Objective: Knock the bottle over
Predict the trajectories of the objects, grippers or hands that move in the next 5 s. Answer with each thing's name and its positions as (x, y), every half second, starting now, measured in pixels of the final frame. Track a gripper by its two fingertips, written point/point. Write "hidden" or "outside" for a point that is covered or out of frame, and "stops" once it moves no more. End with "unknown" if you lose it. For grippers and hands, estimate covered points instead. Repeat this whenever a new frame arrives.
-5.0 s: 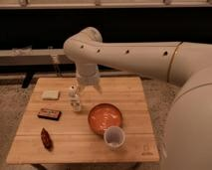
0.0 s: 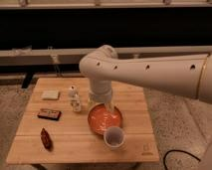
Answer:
robot's right gripper: (90, 109)/(112, 111) (90, 111)/(112, 112) (90, 113)/(112, 114) (90, 114)/(112, 116) (90, 116)/(111, 118) (89, 118)/(111, 119) (89, 119)/(111, 121) stops

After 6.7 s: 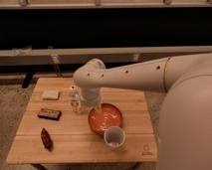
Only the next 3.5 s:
robot's right gripper: (79, 113)/(99, 112) (81, 107)/(100, 105) (81, 102)/(99, 100) (81, 97)/(99, 95) (82, 96)/(99, 94) (82, 96)/(99, 93) (81, 96)/(98, 93) (80, 96)/(97, 94)

